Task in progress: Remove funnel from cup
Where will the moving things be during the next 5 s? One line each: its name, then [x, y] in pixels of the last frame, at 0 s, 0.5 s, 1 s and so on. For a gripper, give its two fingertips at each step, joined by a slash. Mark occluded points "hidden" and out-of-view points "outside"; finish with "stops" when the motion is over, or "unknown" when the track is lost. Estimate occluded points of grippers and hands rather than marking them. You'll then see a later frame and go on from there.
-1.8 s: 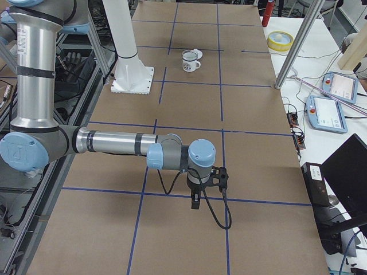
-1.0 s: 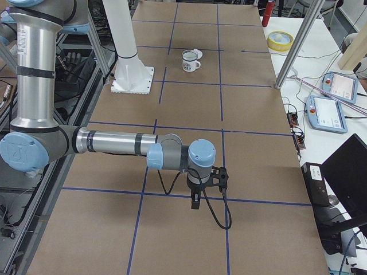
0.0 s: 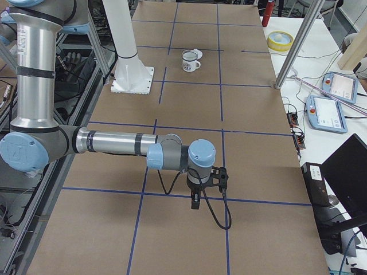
clear glass funnel: [190, 57] [190, 57] [190, 57] [189, 57] [189, 57] [188, 57] [192, 48] [197, 35] [208, 33] [223, 41] [234, 48]
robot's left gripper: outside/[224, 5] [216, 21]/[213, 25] [198, 39]/[197, 44] [187, 52]/[188, 59] [187, 58]/[188, 65] [188, 62]/[188, 65] [190, 58]/[190, 59] [196, 40]/[196, 40] [208, 30]/[208, 30] [230, 35]/[230, 35] [234, 49]/[235, 49]

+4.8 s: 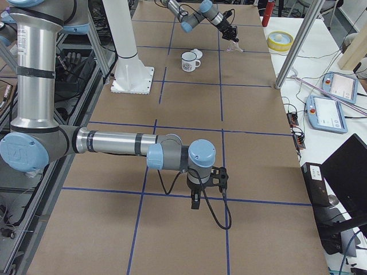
clear glass funnel: [234, 47] [234, 50] [233, 53] stops
robot's left gripper: [236, 44]/[236, 44] [233, 54]/[234, 54] [234, 54]/[235, 53] [230, 55]/[237, 52] [229, 53]/[237, 50] [220, 46]/[226, 47] [210, 41]/[213, 46] [205, 42]/[205, 48] [204, 44]/[203, 51] [200, 47]/[199, 54] [196, 49]/[195, 55]

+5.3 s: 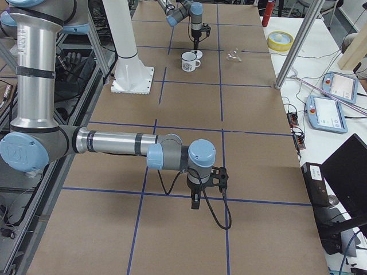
white lid with knob: [196, 54] [196, 49] [196, 43] [194, 43] [192, 47] [190, 50] [189, 52] stops
robot's left gripper: [196, 50]/[195, 55] [196, 52]/[195, 55] [195, 47]/[195, 49] [195, 33]/[195, 36] [191, 42]/[192, 44] [190, 48]/[191, 50] [189, 50]/[190, 53] stops

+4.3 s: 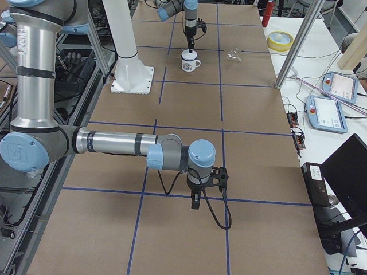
robot's left gripper: [189, 52]/[190, 54] [189, 52]/[190, 54] [189, 52]/[190, 54] [189, 52]/[190, 55] [189, 52]/[190, 55] [189, 52]/[190, 55] [188, 48]/[191, 55] [191, 44]/[193, 50] [210, 27]/[210, 33] [228, 7]/[226, 13] outside/[216, 4]

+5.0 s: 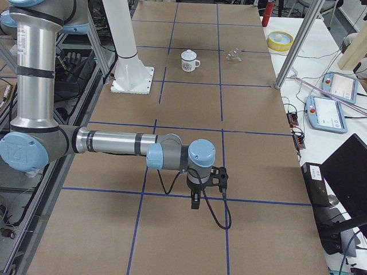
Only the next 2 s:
robot's left gripper: outside/[217, 4] outside/[205, 1] outside/[201, 0] stops

